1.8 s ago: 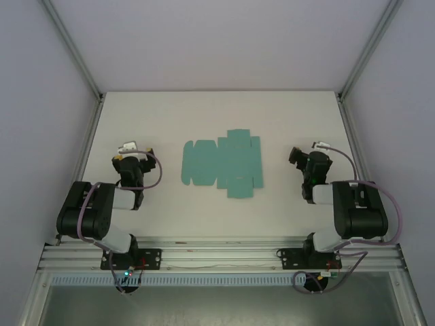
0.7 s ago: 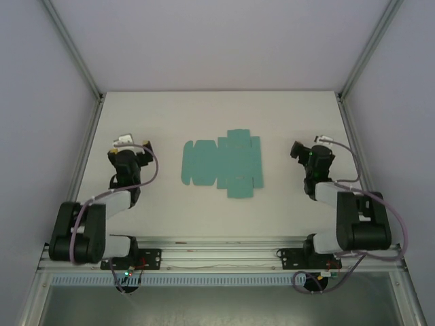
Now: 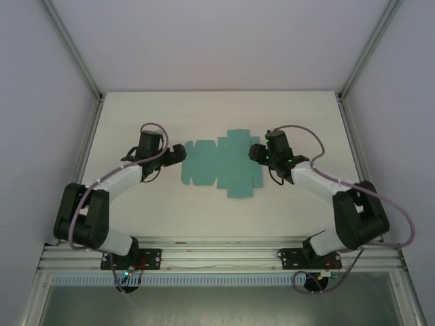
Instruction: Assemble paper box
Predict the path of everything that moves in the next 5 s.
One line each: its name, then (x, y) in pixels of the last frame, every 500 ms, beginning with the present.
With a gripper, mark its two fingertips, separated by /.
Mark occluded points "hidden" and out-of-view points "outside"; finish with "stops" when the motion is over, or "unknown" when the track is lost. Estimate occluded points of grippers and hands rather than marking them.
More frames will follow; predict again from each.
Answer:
teal paper box blank: (225, 164) (222, 161) (220, 160) (222, 156) (223, 148) (223, 134) (221, 126) (222, 133) (222, 160) (220, 176) (220, 178)
robot's left gripper: (163, 155)/(184, 150) (165, 158)/(185, 152) (173, 161)/(190, 154) (185, 159)/(194, 153) (198, 150)/(198, 150) (191, 131)/(191, 131) (184, 137)/(184, 137) (183, 136)/(184, 137) (140, 161)/(160, 151) (150, 163)/(170, 154) (180, 131)/(196, 124)
robot's right gripper: (250, 151)/(260, 152) (246, 160)/(250, 161) (247, 159)/(250, 160) (247, 159)/(249, 159) (246, 159)/(250, 159) (264, 141)/(277, 141) (261, 139)/(264, 137) (262, 139)/(262, 139) (252, 156)/(252, 156) (237, 150)/(237, 150) (231, 150)/(231, 150)

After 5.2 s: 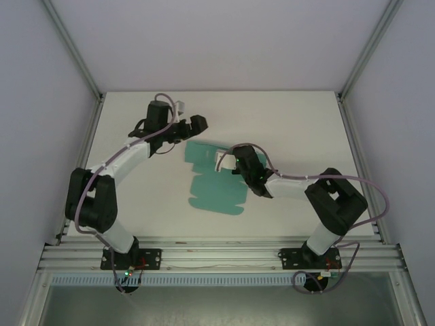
teal paper box blank: (221, 176) (221, 176) (224, 174) (223, 175) (217, 168) (215, 169) (212, 166) (209, 165) (213, 167) (218, 171) (220, 175)
robot's left gripper: (193, 130)/(209, 124) (207, 142)/(218, 138) (216, 142)/(221, 138) (218, 142)/(220, 140) (169, 158)/(186, 150) (175, 159)/(190, 154) (193, 154)/(202, 153) (201, 151)/(202, 151) (194, 155)/(203, 153) (164, 144)/(184, 145) (176, 140)/(191, 154)

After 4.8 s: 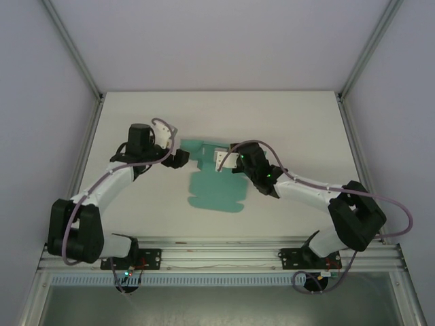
teal paper box blank: (220, 173) (220, 177) (220, 176) (222, 174) (221, 172) (220, 170) (218, 170) (222, 171) (225, 175) (228, 178) (228, 179)
robot's left gripper: (171, 141)/(189, 153) (182, 142)/(192, 155) (192, 149)/(192, 150) (197, 145)/(198, 145) (203, 147)/(204, 147) (159, 143)/(182, 138) (155, 145)/(176, 141) (186, 149)/(199, 153) (194, 158)/(205, 163) (201, 159)/(213, 168) (208, 157)/(218, 166)
robot's right gripper: (227, 147)/(227, 147) (225, 151)/(225, 151) (226, 151)/(226, 151) (226, 149)/(226, 149) (226, 145)/(226, 144) (224, 146)/(224, 146) (220, 145)/(220, 145) (221, 146)/(221, 146) (223, 153)/(223, 153) (228, 156)/(228, 156) (233, 158)/(233, 158)

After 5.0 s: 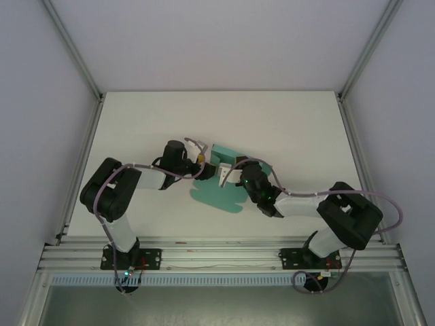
teal paper box blank: (228, 179) (238, 177) (248, 175) (248, 176) (248, 177) (244, 169) (239, 159) (227, 165) (225, 168) stops
robot's left gripper: (208, 157)/(218, 166) (213, 154)/(223, 164) (222, 145)/(228, 152) (214, 150)/(224, 156) (214, 159)/(229, 165) (213, 159)/(228, 164) (210, 159)/(227, 165) (165, 137)/(186, 133) (148, 147)/(169, 140) (184, 152)/(200, 155) (195, 155)/(210, 163)
robot's right gripper: (233, 158)/(233, 158) (234, 162)/(234, 162) (230, 172)/(230, 172) (246, 147)/(268, 133) (271, 185)/(290, 192) (265, 187)/(273, 190) (268, 176)/(268, 176) (247, 143)/(247, 143) (225, 143)/(225, 143) stops

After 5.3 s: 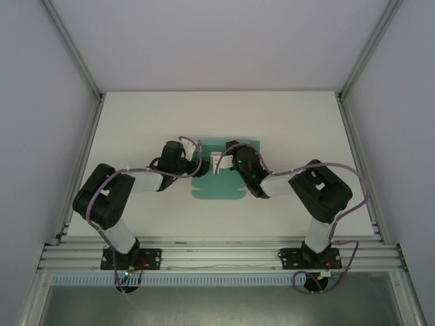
teal paper box blank: (225, 168) (222, 166) (222, 164) (224, 165) (223, 166) (222, 166) (221, 166) (221, 172) (224, 184) (224, 182) (221, 174)
robot's left gripper: (196, 154)/(210, 162) (154, 145)/(176, 141) (171, 157)/(188, 157) (192, 156)/(206, 160) (198, 151)/(212, 158) (206, 148)/(215, 152) (208, 144)/(210, 145) (210, 151)/(211, 152) (217, 162)/(218, 163) (217, 161)/(219, 162) (220, 156)/(222, 157)
robot's right gripper: (224, 143)/(224, 142) (222, 141)/(222, 141) (223, 140)/(223, 140) (223, 142)/(223, 142) (224, 145)/(224, 144) (225, 144)/(225, 144) (225, 144)/(225, 144) (226, 150)/(230, 131) (221, 148)/(230, 138) (218, 156)/(225, 151) (219, 155)/(225, 151)

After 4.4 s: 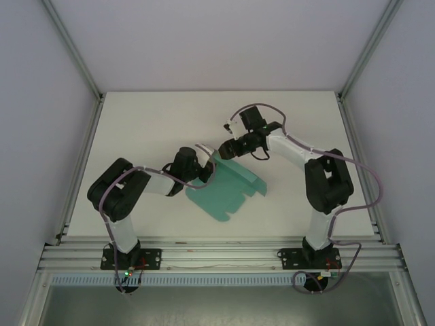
teal paper box blank: (224, 184) (222, 176) (219, 168) (217, 161) (217, 161) (216, 160) (210, 164) (213, 164) (215, 162) stops
robot's left gripper: (217, 162)/(218, 162) (218, 157)/(222, 159) (220, 153)/(220, 153) (207, 146)/(208, 146) (205, 147)/(206, 147) (204, 144)/(205, 144) (194, 148)/(195, 148) (196, 147)/(197, 147) (198, 146)/(199, 146) stops
robot's right gripper: (218, 156)/(226, 150) (218, 157)/(224, 152) (224, 152)/(233, 146) (243, 154)/(255, 144) (237, 147)/(237, 147) (237, 147)/(237, 147) (235, 147)/(251, 135) (230, 140)/(250, 128) (220, 142)/(241, 131) (239, 146)/(264, 138) (249, 159)/(272, 153)

